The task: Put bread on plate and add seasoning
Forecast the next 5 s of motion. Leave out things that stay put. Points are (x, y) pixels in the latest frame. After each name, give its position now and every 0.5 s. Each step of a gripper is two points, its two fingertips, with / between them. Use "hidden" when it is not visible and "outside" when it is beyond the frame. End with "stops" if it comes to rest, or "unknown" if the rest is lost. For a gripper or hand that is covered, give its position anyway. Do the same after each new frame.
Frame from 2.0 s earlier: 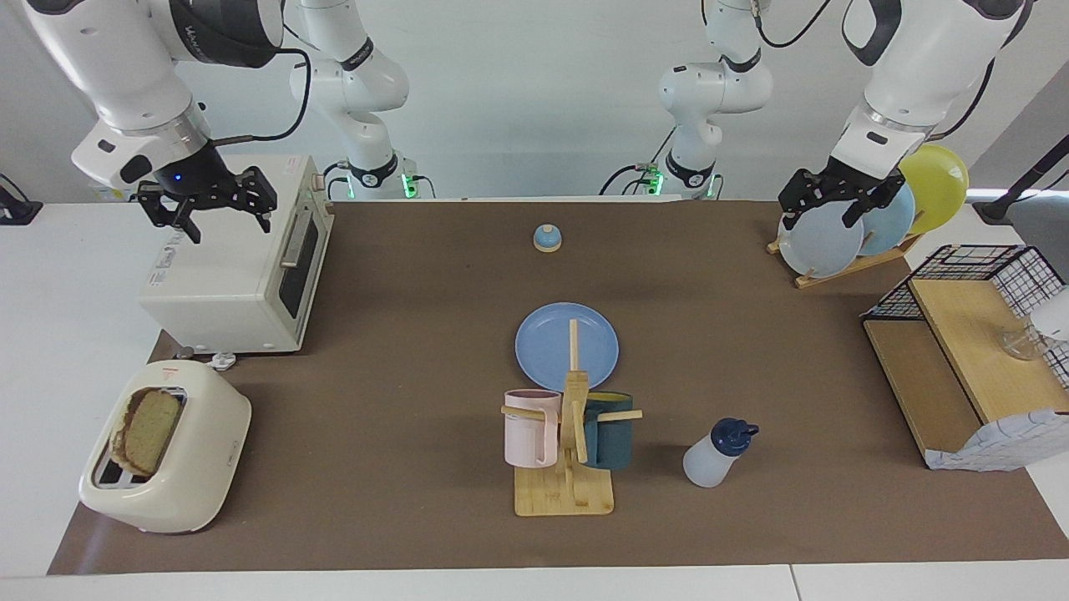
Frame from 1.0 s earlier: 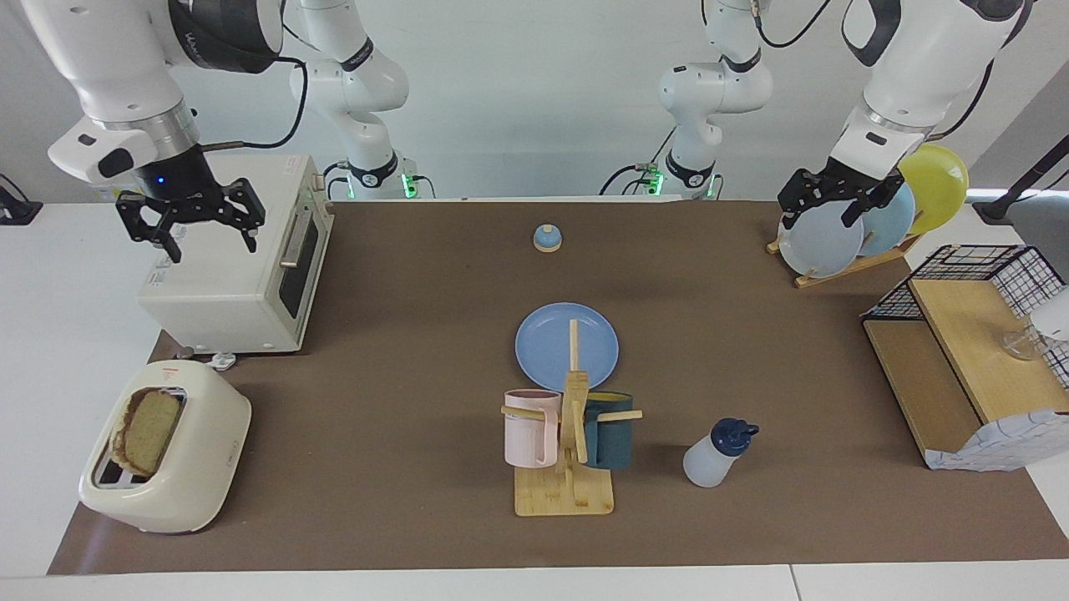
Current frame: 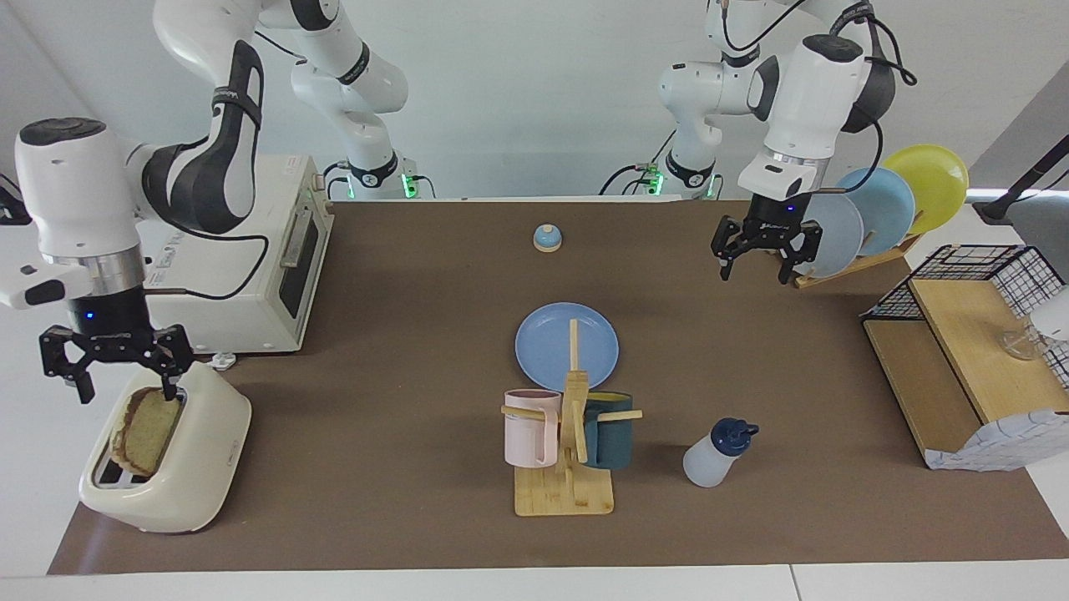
slice of bread: (145, 432) (145, 432) (145, 432) (145, 431) (156, 391) (308, 329) (422, 318) (492, 328) (541, 332) (559, 332) (561, 334)
robot's left gripper: (729, 278)/(783, 280) (702, 318)/(753, 322) (683, 359)/(732, 364) (672, 390)/(720, 394) (670, 414)/(718, 414) (682, 429)/(731, 427) (679, 440)/(730, 439) (687, 450)/(739, 448) (699, 460)/(751, 457) stops
robot's right gripper: (91, 401)/(168, 399) (91, 424)/(164, 420) (103, 429)/(151, 425) (122, 425)/(131, 424) (123, 380)/(129, 379) (300, 312)/(305, 311) (402, 307)/(406, 306) (488, 312)/(492, 311) (543, 323)/(546, 321) (556, 319)/(559, 318) (542, 326)/(553, 321)

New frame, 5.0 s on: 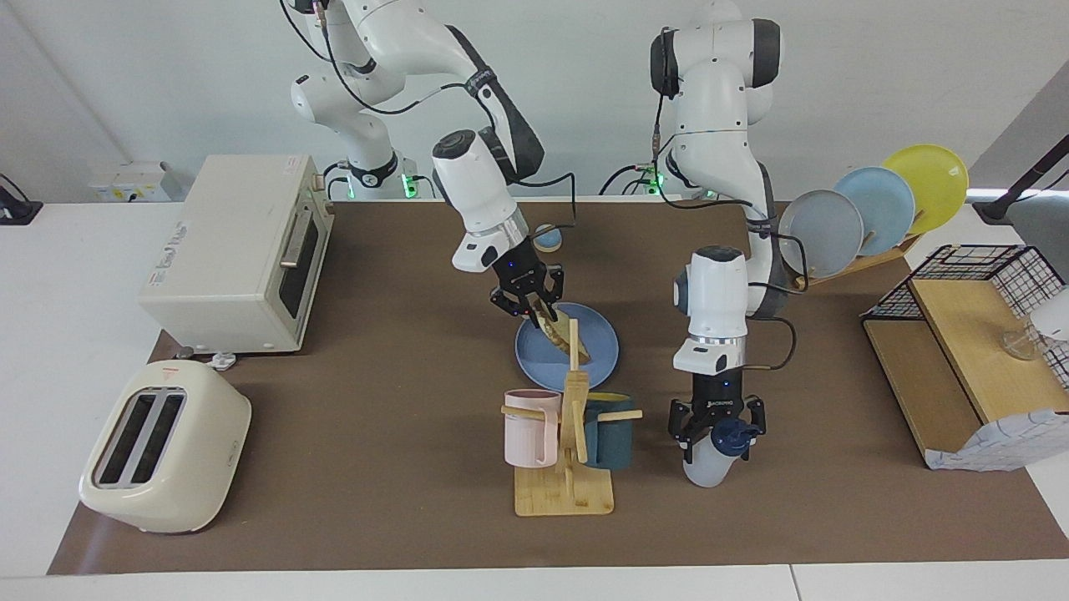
seasoning bottle with blue cap: (717, 454) (721, 456) (725, 456) (737, 429) (739, 366) (715, 298) (670, 253) (644, 238) stops
robot's left gripper: (693, 462)/(744, 459) (704, 468)/(734, 466) (708, 469)/(736, 467) (719, 440)/(747, 441) (720, 371)/(748, 380) (709, 295)/(729, 313) (664, 250)/(675, 270) (642, 236)/(650, 256) stops
robot's right gripper: (541, 326)/(555, 321) (522, 327)/(567, 310) (502, 337)/(548, 321) (518, 324)/(563, 307) (516, 285)/(564, 264) (522, 246)/(572, 228) (548, 222)/(595, 208) (582, 207)/(613, 197) (598, 208)/(619, 201) stops

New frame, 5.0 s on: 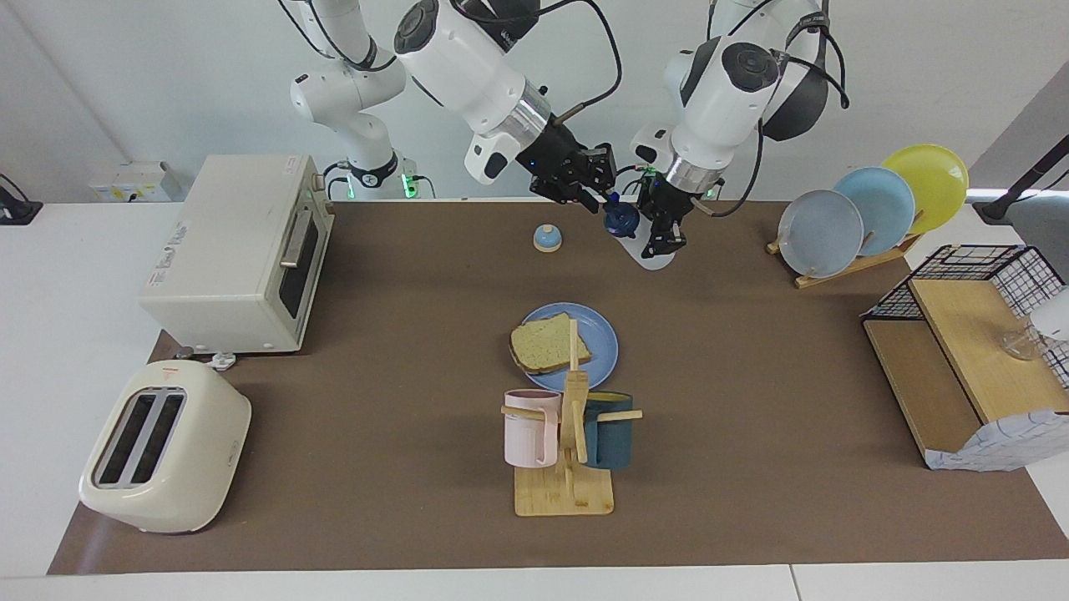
seasoning bottle with blue cap: (640, 237) (640, 237) (641, 237) (641, 239) (641, 239) (641, 238) (640, 238) (642, 244) (649, 262) (647, 280) (641, 291)
robot's left gripper: (641, 236)/(648, 256) (641, 237)/(648, 256) (641, 237)/(648, 257) (642, 238)/(650, 258) (642, 239)/(650, 258) (641, 239)/(649, 259) (640, 238)/(648, 258) (641, 240)/(649, 260) (654, 260)/(663, 279) (652, 281)/(660, 298) (660, 288)/(667, 304)
robot's right gripper: (599, 209)/(617, 203) (602, 212)/(618, 207) (604, 212)/(617, 207) (607, 211)/(613, 209) (607, 212)/(609, 212) (599, 219)/(601, 218) (585, 227)/(598, 224) (472, 262)/(522, 255) (301, 235)/(361, 234) (253, 209)/(314, 209) (245, 214)/(307, 213)

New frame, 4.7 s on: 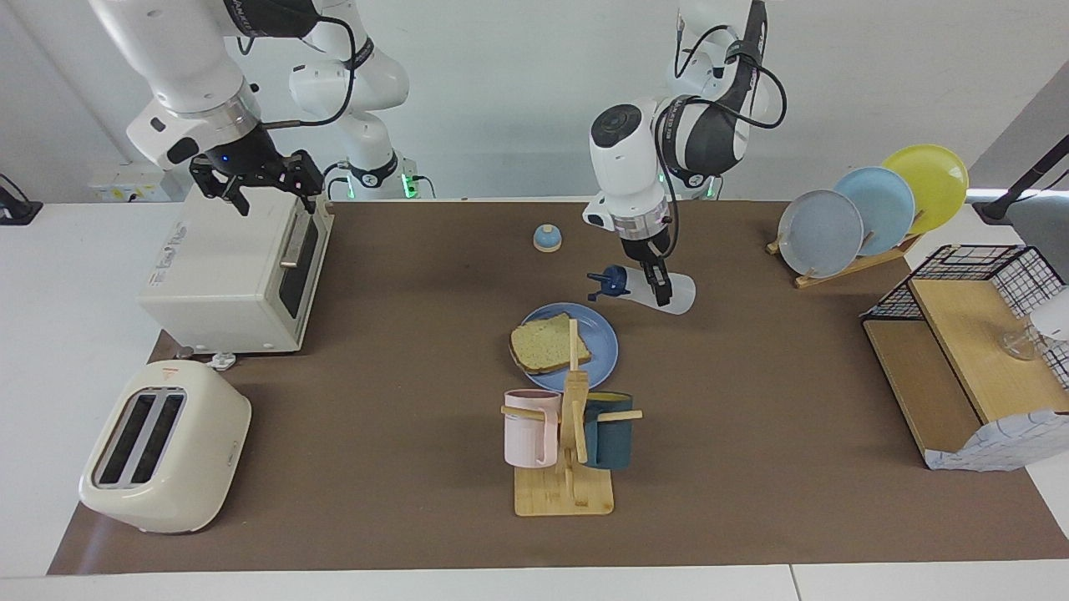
seasoning bottle with blue cap: (646, 287) (636, 294) (637, 301) (643, 296) (647, 291) (650, 292) (653, 294) (635, 296) (635, 303) (641, 313) (638, 317)
robot's left gripper: (657, 287)/(664, 303) (651, 290)/(657, 307) (649, 299)/(655, 315) (661, 290)/(667, 306) (665, 281)/(670, 297) (658, 282)/(663, 297) (666, 286)/(668, 300) (658, 293)/(659, 307) (638, 287)/(637, 301) (673, 315)/(673, 330) (651, 308)/(649, 323)
robot's right gripper: (248, 211)/(310, 210) (242, 217)/(304, 215) (214, 220)/(276, 221) stops

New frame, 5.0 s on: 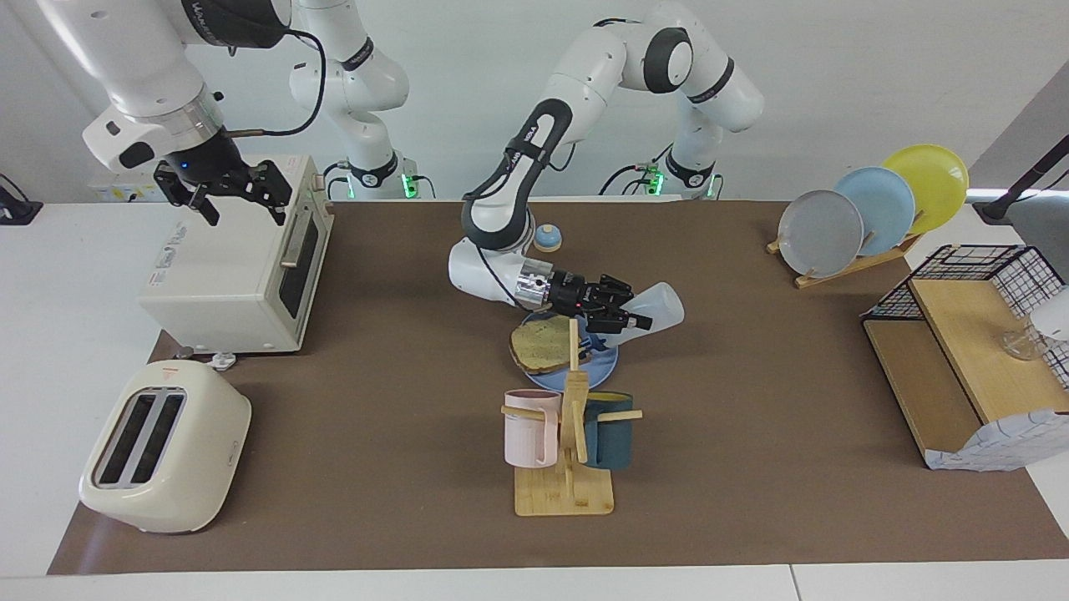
seasoning bottle with blue cap: (638, 317) (643, 319) (648, 320) (636, 312) (657, 313) (708, 311) (742, 327) (743, 364) (741, 387) (728, 402) (713, 423)
robot's left gripper: (654, 310)/(652, 324) (647, 302)/(644, 317) (666, 314)/(664, 329) (635, 298)/(630, 312) (673, 313)/(674, 328) (716, 296)/(727, 308) (754, 314)/(779, 324) (738, 374)/(768, 378) (730, 398)/(758, 398) (708, 417)/(734, 418) (697, 438)/(723, 440)

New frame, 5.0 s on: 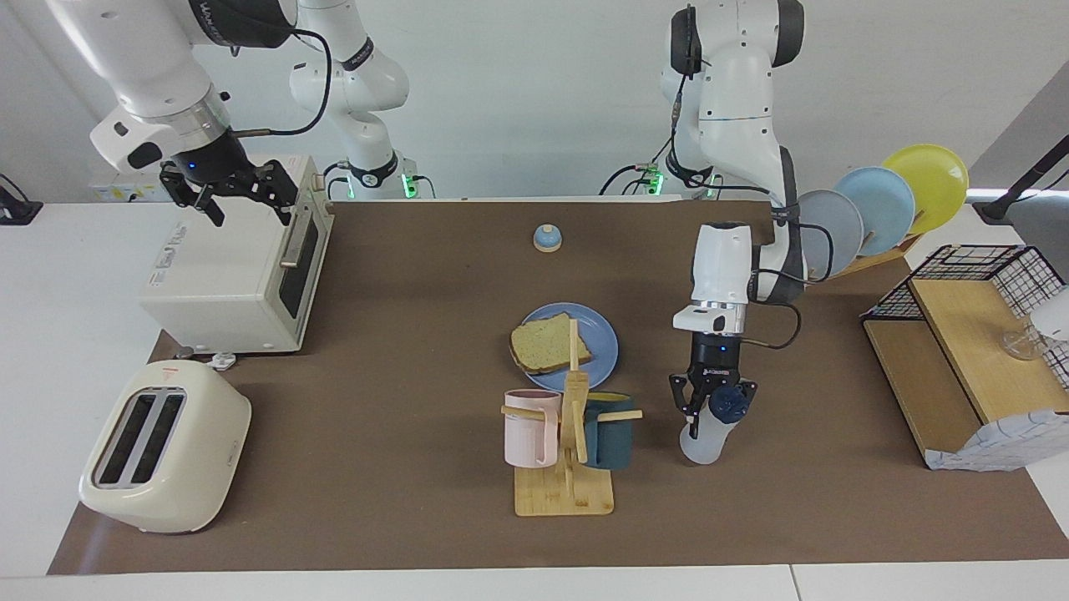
robot's left gripper: (697, 438)/(723, 440) (699, 442)/(724, 444) (702, 443)/(724, 444) (697, 439)/(742, 441) (694, 436)/(745, 438) (697, 430)/(748, 432) (685, 391)/(733, 394) (640, 349)/(688, 353) (625, 307)/(676, 309) (685, 248)/(741, 243) (773, 236)/(831, 229)

